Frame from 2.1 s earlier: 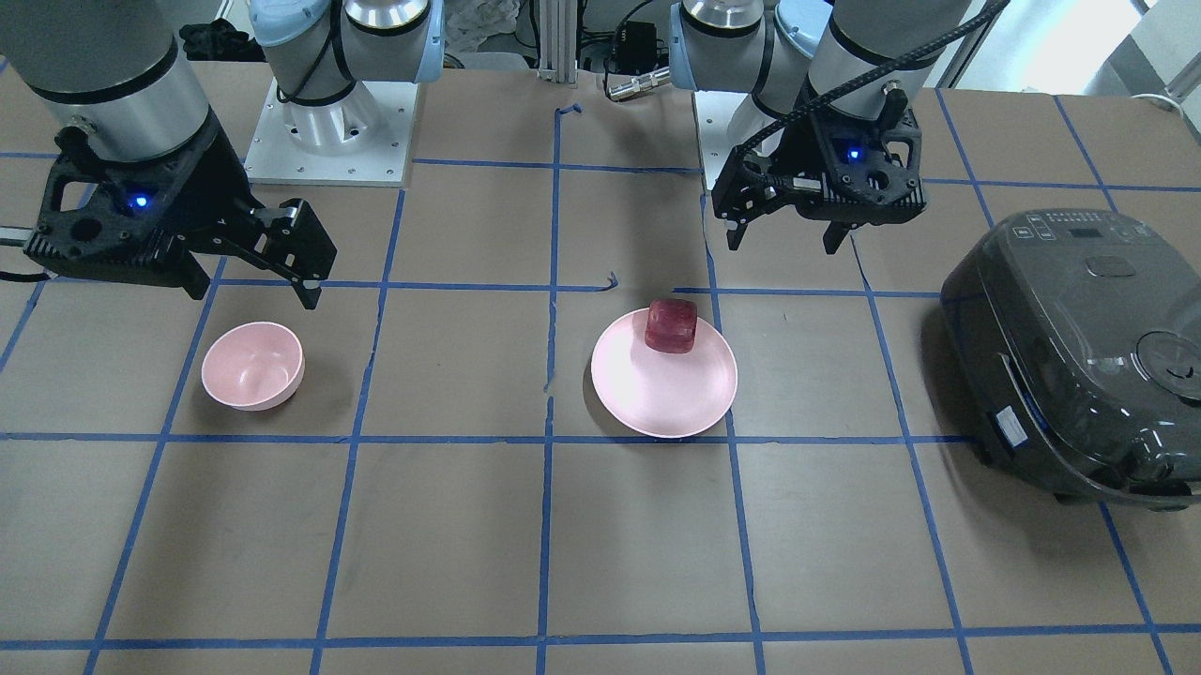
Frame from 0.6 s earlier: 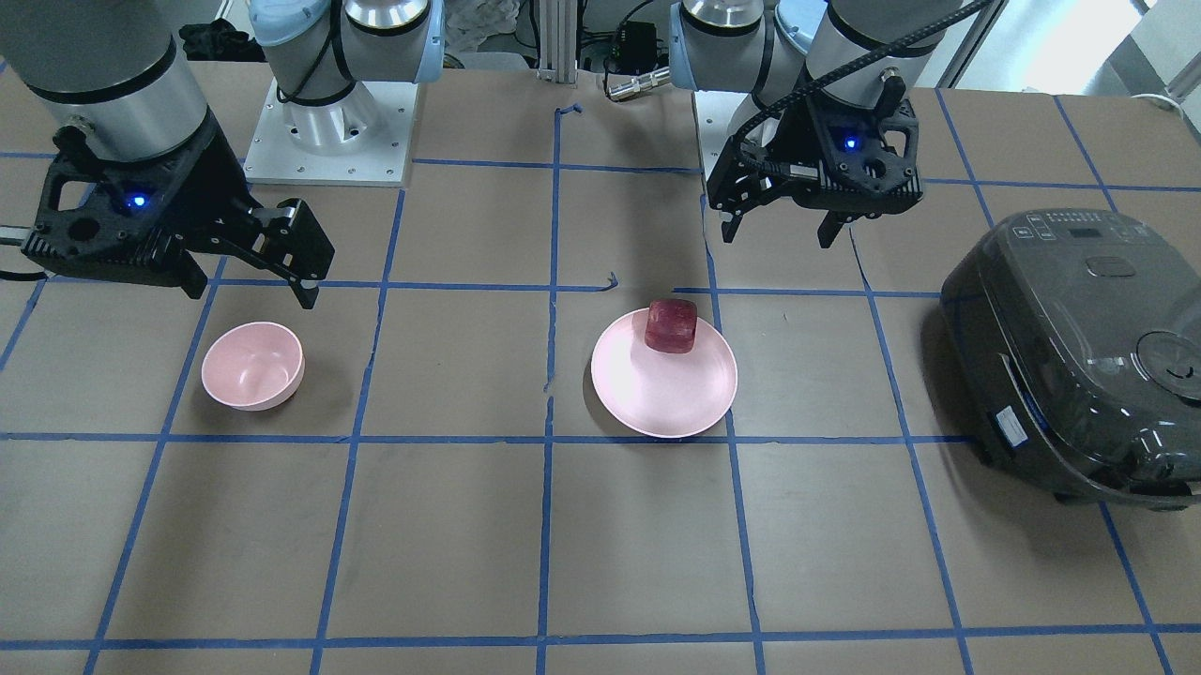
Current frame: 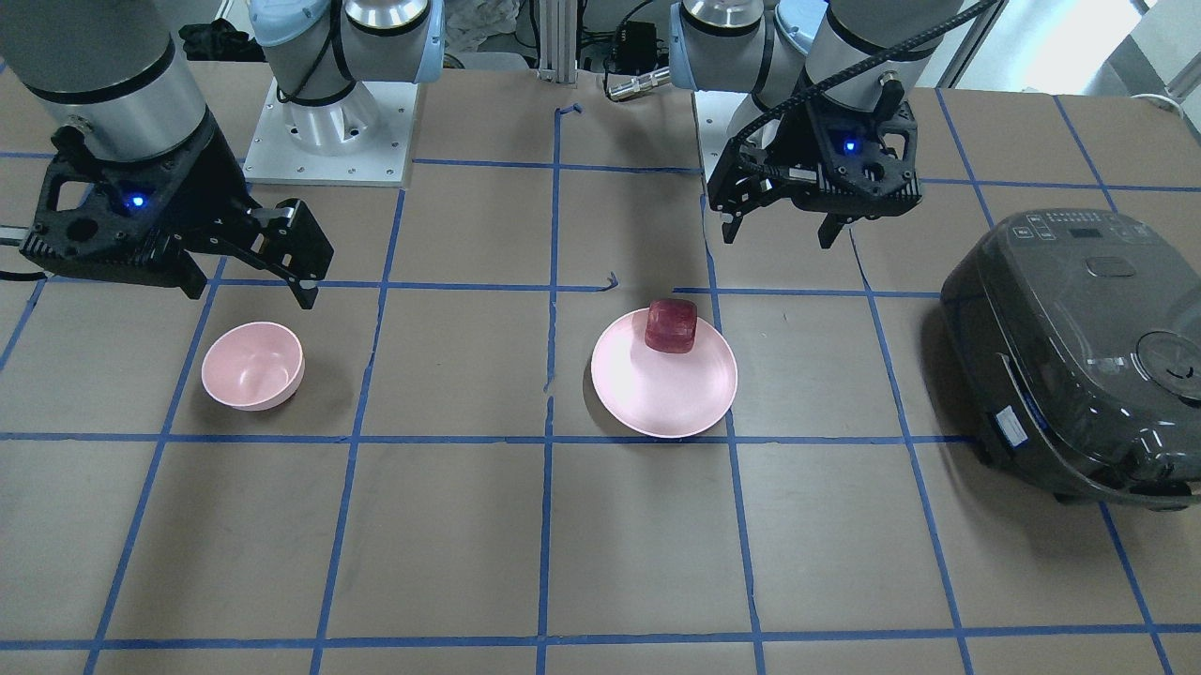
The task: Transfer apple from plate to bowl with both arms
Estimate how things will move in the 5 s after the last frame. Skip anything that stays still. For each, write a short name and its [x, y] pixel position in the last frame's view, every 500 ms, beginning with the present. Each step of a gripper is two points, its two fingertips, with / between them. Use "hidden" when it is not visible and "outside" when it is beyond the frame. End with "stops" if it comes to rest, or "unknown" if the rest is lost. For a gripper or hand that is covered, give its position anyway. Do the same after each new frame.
robot's left gripper: [818, 243]/[731, 240] [798, 246]/[712, 241] [763, 272]/[679, 264] [733, 291]/[653, 283] [722, 304]/[652, 298] [714, 322]/[648, 316] [710, 328]/[647, 321] [708, 336]/[645, 329] [699, 345]/[653, 338] stops
robot's right gripper: [308, 300]/[205, 290] [306, 300]/[203, 291] [304, 300]/[201, 290] [303, 300]/[201, 290] [303, 300]/[200, 290] [303, 299]/[200, 289] [293, 302]/[191, 291] [186, 327]/[90, 321] [200, 374]/[118, 376] [231, 386]/[173, 386] [217, 368]/[206, 367]

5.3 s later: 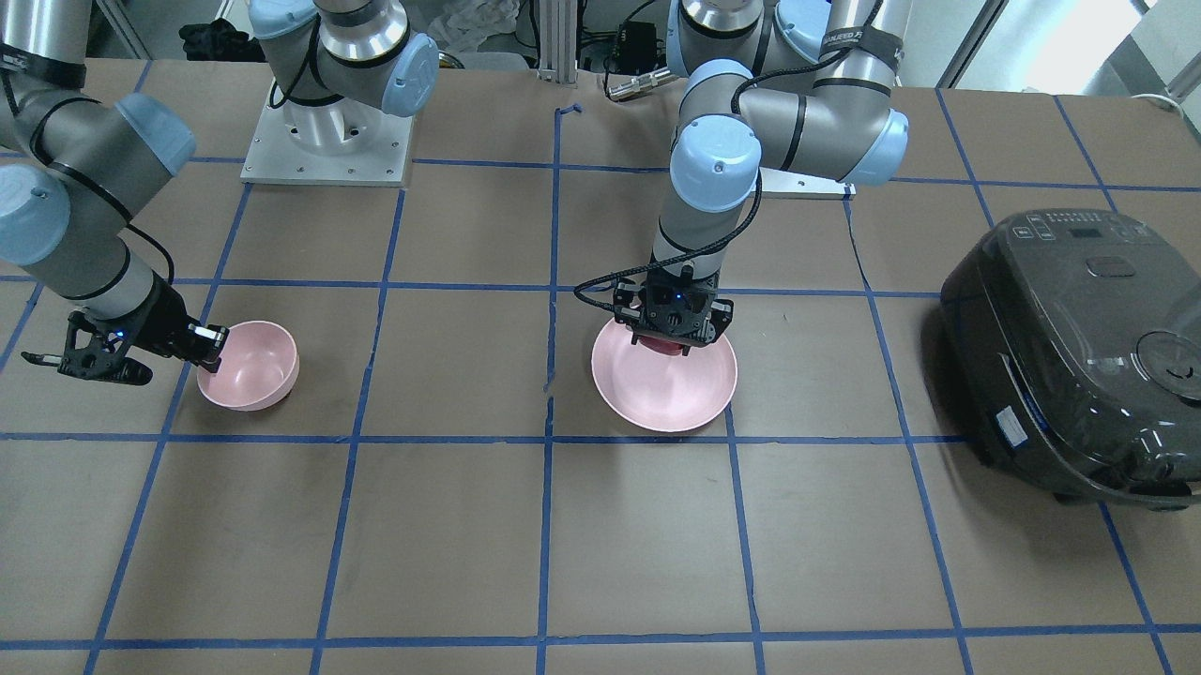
red apple: [664, 330] hidden hidden hidden [637, 326] [623, 328] [610, 329] hidden hidden hidden hidden
small pink bowl: [248, 366] [299, 378] [355, 378] [415, 369] [469, 362] stops
robot's left gripper: [684, 351]/[639, 342] [683, 350]/[634, 341] [675, 345]/[625, 338] [662, 345]/[611, 338] [661, 345]/[609, 339] [653, 345]/[601, 339] [617, 350]/[564, 344] [541, 361]/[487, 362] [497, 385]/[445, 390] [503, 385]/[454, 389] [512, 377]/[462, 381]
robot's right gripper: [215, 368]/[212, 368] [242, 383]/[239, 383] [342, 377]/[338, 376] [423, 356]/[419, 355] [440, 355]/[408, 352] [389, 383]/[321, 372] [222, 351]/[136, 335] [209, 268]/[110, 245] [287, 266]/[187, 246] stops

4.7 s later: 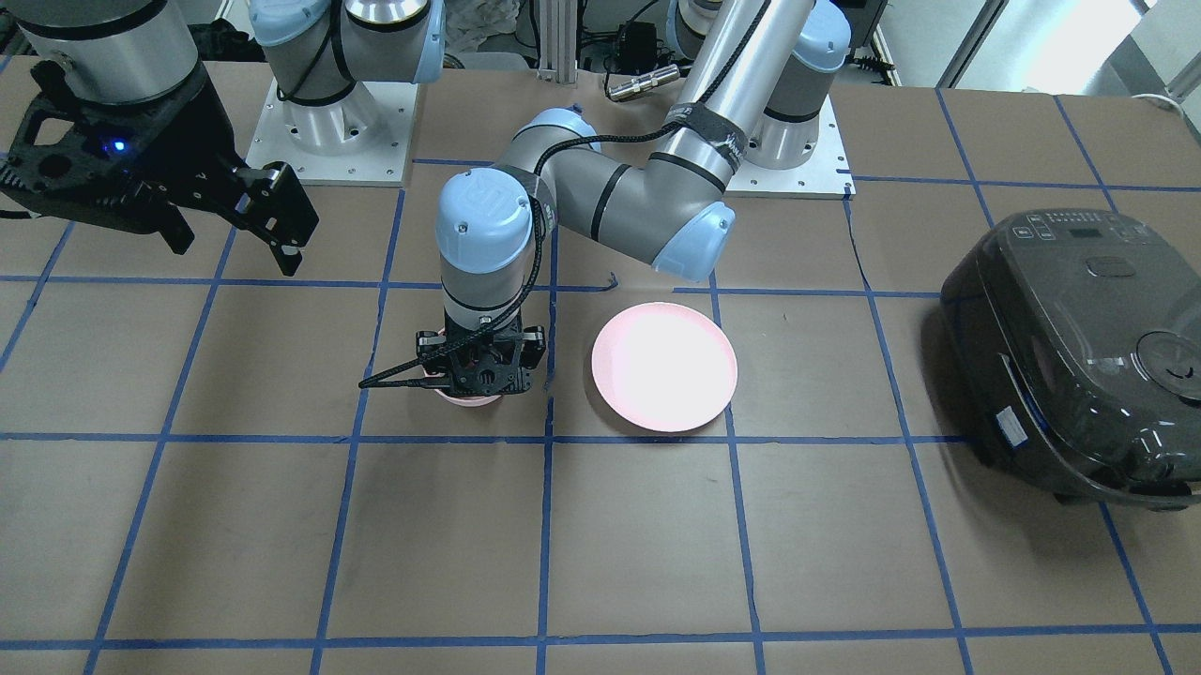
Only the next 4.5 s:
robot's left gripper: [508, 381]/[459, 385] [518, 371]/[453, 376] [571, 366]/[493, 362] [730, 324]/[644, 313] [826, 238]/[736, 230] [834, 220]/[744, 213] [847, 218]/[758, 211] [861, 218]/[771, 211] [868, 221]/[777, 214] [864, 229]/[775, 222]

